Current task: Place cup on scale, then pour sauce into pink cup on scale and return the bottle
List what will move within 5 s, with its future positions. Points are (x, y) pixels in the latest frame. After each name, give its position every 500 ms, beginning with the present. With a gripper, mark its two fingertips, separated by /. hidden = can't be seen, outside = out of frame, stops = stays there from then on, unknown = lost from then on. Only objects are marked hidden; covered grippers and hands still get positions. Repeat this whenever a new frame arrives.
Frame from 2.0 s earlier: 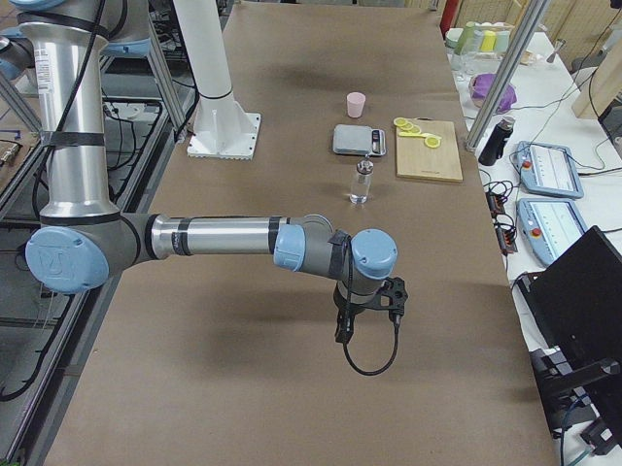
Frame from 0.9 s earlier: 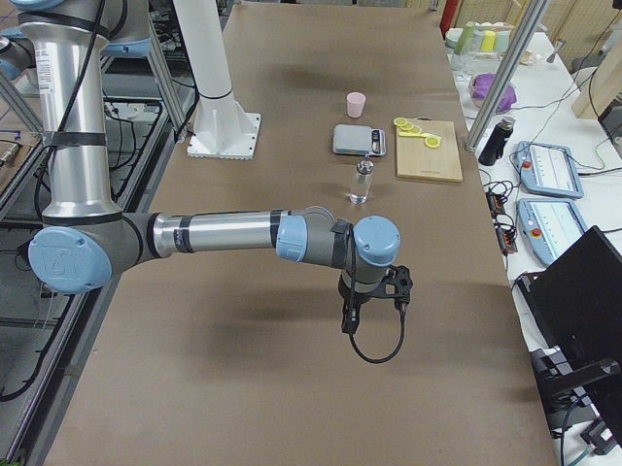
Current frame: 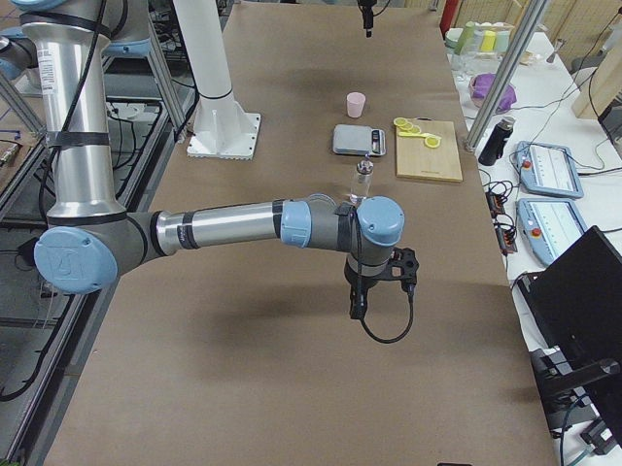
pink cup: (356, 105) (356, 105) (356, 105) (356, 105) (356, 105) (361, 104) (365, 105) (363, 114) (360, 123) stops
robot's left gripper: (363, 36)/(366, 44) (354, 70)/(359, 80) (352, 84)/(357, 94) (350, 93)/(354, 103) (351, 100)/(353, 106) (356, 102)/(357, 102) (362, 102)/(362, 102) (358, 117)/(358, 117) (355, 121)/(355, 122) (353, 89)/(360, 95) (364, 64)/(372, 72)
robot's right gripper: (355, 278)/(354, 313) (353, 278)/(352, 312) (353, 276)/(353, 311) (353, 276)/(353, 310) (354, 274)/(353, 308) (362, 262)/(363, 296) (382, 206)/(392, 236) (387, 175)/(403, 200) (390, 153)/(404, 177) (372, 125)/(383, 147) (340, 132)/(346, 153)

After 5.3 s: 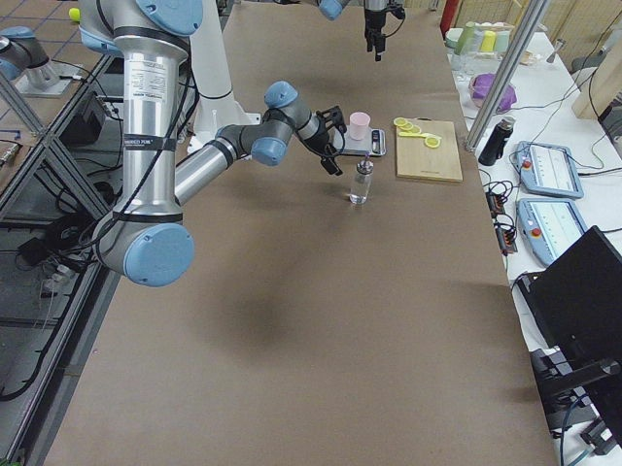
clear glass sauce bottle: (362, 182) (362, 182) (362, 182) (362, 182) (362, 182) (363, 180) (365, 178) (377, 151) (373, 136) (370, 130) (372, 125)
robot's left gripper: (368, 59)/(375, 67) (372, 52)/(379, 61) (373, 51)/(380, 60) (373, 52)/(380, 61) (373, 53)/(380, 62) (373, 53)/(380, 62) (373, 52)/(380, 61) (376, 47)/(384, 56) (380, 32)/(383, 42) stops
robot's right gripper: (335, 155)/(341, 175) (342, 178)/(347, 199) (344, 175)/(349, 195) (348, 173)/(355, 192) (356, 175)/(363, 193) (362, 173)/(369, 191) (369, 173)/(373, 186) (383, 148)/(390, 156) (374, 138)/(382, 136) (369, 136)/(376, 127) (373, 129)/(378, 114)

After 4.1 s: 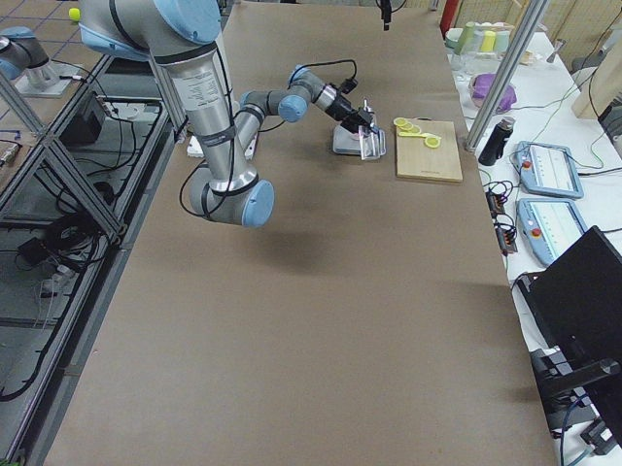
clear glass sauce bottle: (368, 134) (370, 129) (373, 124) (376, 125) (377, 131) (378, 138) (377, 145) (376, 153) (375, 162) (375, 174) (375, 180)
robot's right gripper: (370, 138)/(378, 133) (370, 134)/(377, 123) (374, 128)/(378, 112) (379, 131)/(381, 115) (380, 132)/(383, 117) (379, 134)/(384, 123) (381, 134)/(388, 131) (382, 147)/(386, 155) (379, 162)/(383, 173) (378, 171)/(384, 182) (379, 176)/(387, 187)

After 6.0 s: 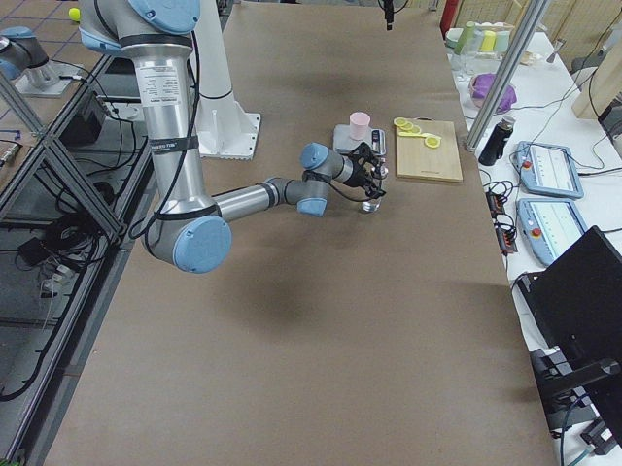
robot's left gripper: (384, 27)/(386, 37) (384, 27)/(386, 37) (384, 27)/(386, 37) (384, 27)/(386, 37) (384, 27)/(386, 37) (384, 27)/(386, 37) (386, 24)/(387, 34) outside/(389, 9) outside outside outside
robot's right gripper: (376, 182)/(384, 194) (375, 185)/(383, 197) (374, 185)/(382, 197) (372, 182)/(382, 198) (363, 188)/(375, 206) (348, 195)/(359, 216) (369, 225)/(381, 249) (395, 261)/(405, 292) (380, 287)/(384, 321) (378, 289)/(378, 324) (375, 293)/(375, 328)

